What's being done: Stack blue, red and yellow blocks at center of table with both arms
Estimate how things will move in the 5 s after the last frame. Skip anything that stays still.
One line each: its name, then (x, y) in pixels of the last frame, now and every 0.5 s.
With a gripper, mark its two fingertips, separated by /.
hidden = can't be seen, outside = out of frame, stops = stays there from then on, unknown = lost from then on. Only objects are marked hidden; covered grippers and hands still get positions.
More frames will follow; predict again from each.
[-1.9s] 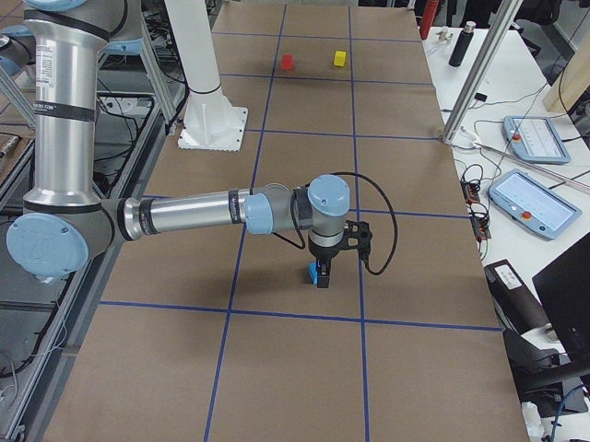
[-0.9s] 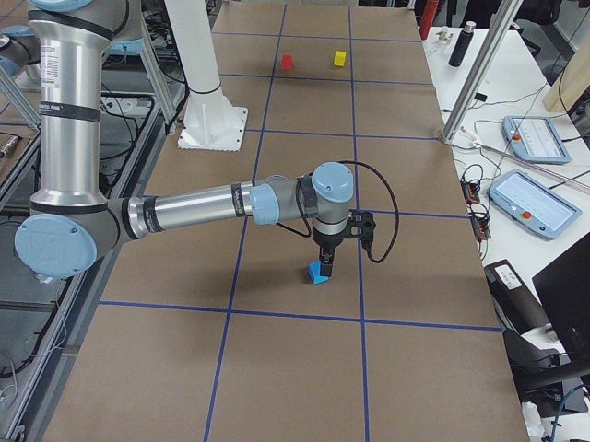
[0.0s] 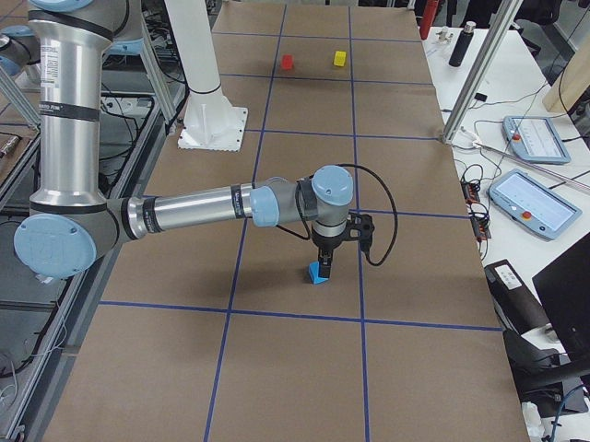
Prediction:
blue block: (318, 273) (318, 273) (318, 273) (318, 273) (318, 272) (319, 272) (319, 271) (323, 230) (329, 182) (333, 142) (331, 136)
robot's left gripper: outside/(326, 4) (324, 9)/(324, 16) (323, 10)/(323, 17) (324, 10)/(323, 17) (323, 10)/(323, 17) (323, 10)/(323, 17) (323, 10)/(322, 17) (323, 10)/(322, 17) (320, 15)/(320, 21) stops
robot's right gripper: (326, 245)/(324, 274) (323, 242)/(322, 270) (318, 247)/(321, 273) (317, 254)/(323, 279) (315, 258)/(324, 282) (311, 261)/(321, 284) (314, 264)/(320, 277) (328, 226)/(332, 239) (335, 170)/(336, 182) (331, 132)/(330, 142) (330, 123)/(328, 133)

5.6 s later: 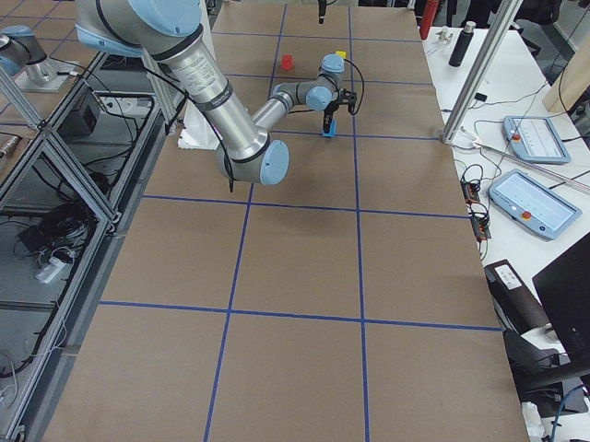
robot's left gripper: (319, 16)/(320, 23) (319, 16)/(320, 23) (319, 16)/(320, 23) (319, 16)/(320, 23) (319, 16)/(320, 22) (319, 17)/(320, 24) (303, 28)/(304, 37) (289, 39)/(287, 49) (288, 46)/(285, 56) (287, 50)/(284, 60) (287, 54)/(284, 64)

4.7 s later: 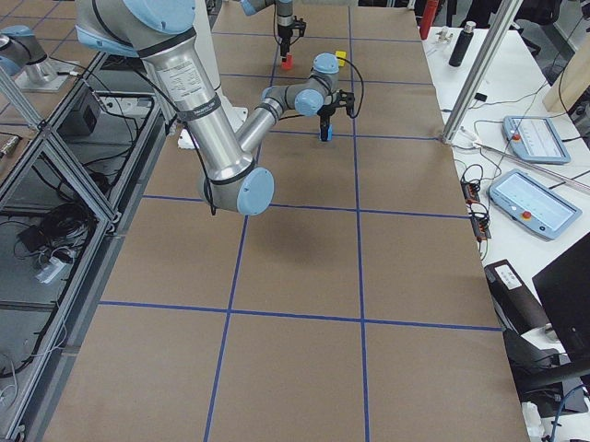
red block: (287, 62) (287, 62) (290, 66) (296, 72) (301, 78) (314, 95) (324, 108) hidden hidden hidden hidden
robot's left gripper: (287, 52)/(284, 61) (287, 56)/(283, 65) (286, 60)/(284, 66) (284, 58)/(283, 62) (296, 71)/(295, 76) (315, 95)/(315, 101) (324, 108)/(323, 116) (327, 113)/(326, 121) (327, 115)/(327, 123) stops
robot's right gripper: (325, 123)/(324, 140) (325, 124)/(324, 141) (325, 125)/(324, 142) (326, 131)/(325, 148) (328, 151)/(328, 170) (331, 176)/(332, 196) (331, 183)/(332, 204) stops

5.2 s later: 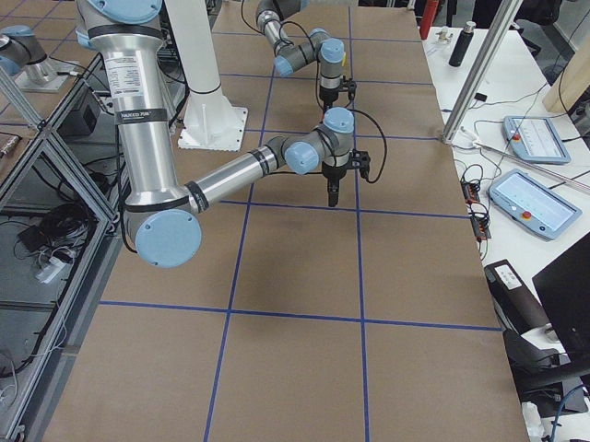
robot's left gripper: (326, 118)/(326, 126) (326, 119)/(326, 127) (326, 119)/(326, 127) (326, 119)/(325, 127) (326, 114)/(325, 128) (326, 101)/(324, 114) (332, 64)/(328, 75) (347, 44)/(340, 53) (347, 46)/(340, 54) stops

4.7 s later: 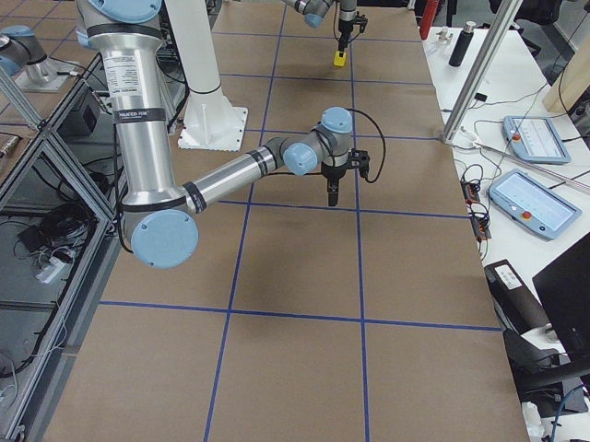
yellow block: (339, 59) (339, 59) (340, 60) (341, 61) (340, 66) (331, 83) (323, 100) (324, 106) (327, 110) stops
robot's left gripper: (344, 47)/(340, 56) (343, 49)/(340, 58) (340, 54)/(336, 63) (340, 56)/(337, 64) (343, 59)/(342, 64) (335, 78)/(336, 83) (320, 97)/(321, 104) (324, 107)/(325, 115) stops
robot's right gripper: (331, 184)/(332, 205) (331, 184)/(332, 205) (331, 183)/(332, 204) (331, 183)/(332, 204) (331, 183)/(332, 204) (333, 196)/(334, 218) (331, 212)/(333, 237) stops

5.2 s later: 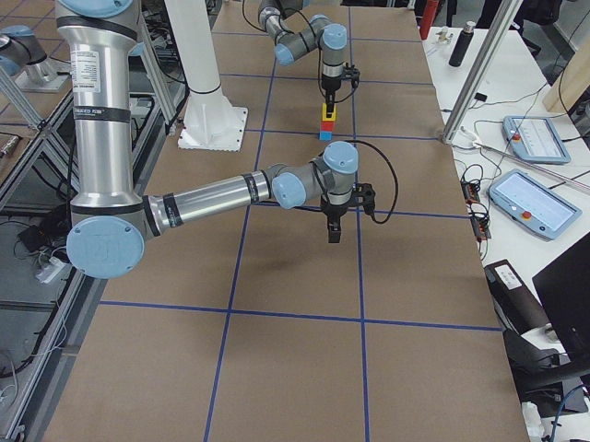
robot's left gripper: (328, 109)/(328, 117) (328, 109)/(328, 117) (328, 109)/(328, 117) (328, 109)/(328, 117) (328, 105)/(328, 118) (323, 87)/(322, 99) (322, 41)/(318, 52) (338, 12)/(333, 21) (338, 0)/(333, 8) outside/(331, 5) outside/(330, 2)
robot's right gripper: (330, 216)/(332, 241) (330, 216)/(332, 241) (330, 216)/(332, 241) (330, 215)/(333, 240) (331, 214)/(333, 239) (331, 215)/(333, 240) (334, 223)/(336, 250) (330, 233)/(332, 262) stops

